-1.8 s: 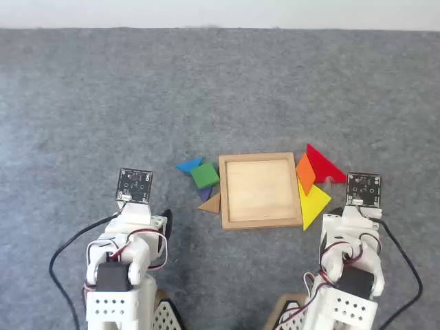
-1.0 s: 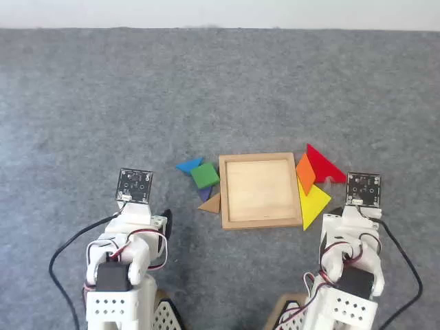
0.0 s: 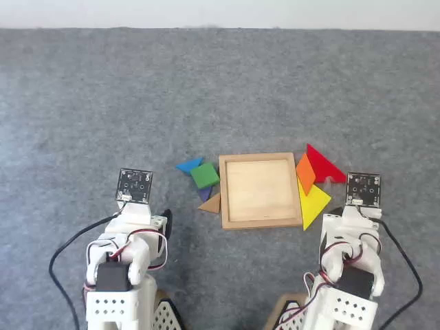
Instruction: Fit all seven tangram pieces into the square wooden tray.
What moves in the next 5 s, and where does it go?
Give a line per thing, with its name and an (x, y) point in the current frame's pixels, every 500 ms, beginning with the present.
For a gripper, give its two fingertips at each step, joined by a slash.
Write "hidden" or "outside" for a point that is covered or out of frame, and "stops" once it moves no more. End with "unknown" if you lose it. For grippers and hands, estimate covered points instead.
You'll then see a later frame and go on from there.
right gripper: (339, 209)/(349, 211) (339, 209)/(349, 211) (339, 209)/(349, 211) (339, 209)/(349, 211) (339, 209)/(349, 211) (334, 210)/(344, 212) (307, 217)/(317, 215) (309, 211)/(320, 208) (330, 196)/(343, 194) (336, 184)/(352, 180) (322, 177)/(340, 166)

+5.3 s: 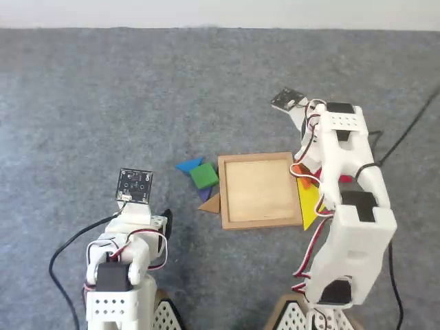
large red triangle: (325, 169) (345, 176) (354, 183) (372, 190) (384, 192) hidden hidden (383, 195) (385, 195) (384, 193) (378, 185)
orange parallelogram: (302, 170) (282, 181) (274, 186) stops
right gripper: (314, 173)/(333, 158) (327, 176)/(350, 163) (335, 178)/(361, 169) (374, 167)/(399, 170) (386, 170)/(410, 178) (367, 179)/(392, 186) (354, 184)/(381, 188) (362, 192)/(390, 196) (372, 192)/(394, 198) (373, 190)/(392, 197) (367, 182)/(386, 188)

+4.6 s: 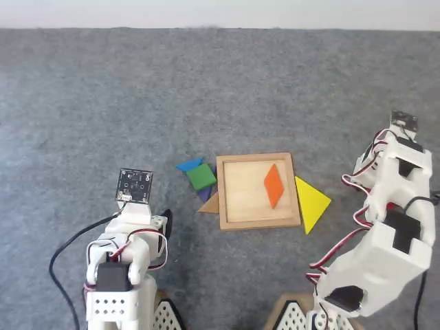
large red triangle: (384, 192) (376, 183) (369, 173) (362, 166) hidden hidden (252, 171) (251, 170) (254, 172) (257, 174) (257, 174)
right gripper: (373, 190)/(392, 197) (366, 180)/(385, 186) (359, 170)/(377, 175) (342, 163)/(360, 166) (286, 170)/(301, 163) (252, 176)/(264, 162) (254, 176)/(264, 160) (259, 171)/(271, 155) (260, 172)/(272, 157) (261, 174)/(273, 160) (278, 178)/(289, 167)

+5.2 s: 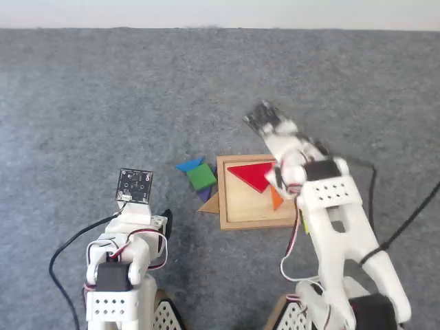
large yellow triangle: (311, 203) (311, 203) (311, 203) (311, 203) (311, 203) (311, 203) (311, 203) (317, 203) (327, 202) (331, 201) (331, 201)
right gripper: (286, 180)/(297, 170) (285, 187)/(295, 178) (292, 181)/(302, 175) (314, 190)/(327, 184) (322, 199)/(338, 194) (314, 199)/(333, 192) (300, 190)/(323, 180) (305, 200)/(328, 187) (316, 197)/(338, 186) (323, 183)/(346, 174) (325, 174)/(349, 170)

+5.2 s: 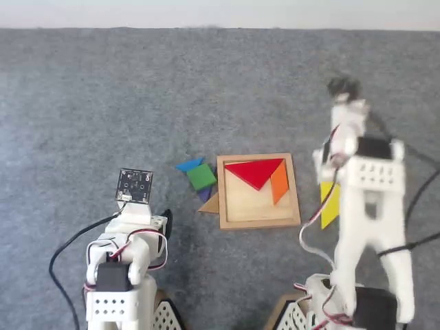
large yellow triangle: (331, 201) (331, 201) (331, 201) (328, 202) (327, 203) (327, 202) (327, 202) (328, 202) (330, 201) (328, 203) (323, 211)
right gripper: (326, 173)/(349, 173) (321, 192)/(346, 191) (323, 199)/(349, 197) (318, 202)/(343, 200) (315, 200)/(340, 198) (315, 197)/(341, 196) (316, 193)/(342, 193) (315, 199)/(340, 196) (319, 197)/(341, 194) (322, 194)/(341, 193) (321, 196)/(344, 200)

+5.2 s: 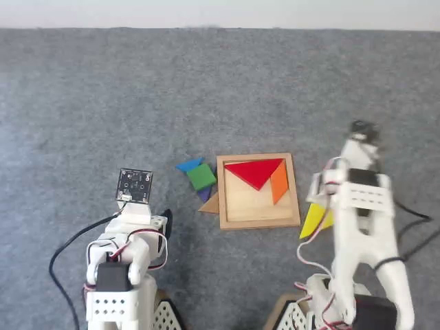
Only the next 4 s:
large yellow triangle: (321, 214) (319, 210) (317, 207) (316, 204) (283, 196) (232, 195) stops
right gripper: (321, 197)/(345, 202) (318, 197)/(338, 202) (314, 197)/(331, 202) (311, 197)/(324, 202) (276, 190)/(289, 190) (226, 195)/(239, 190) stops

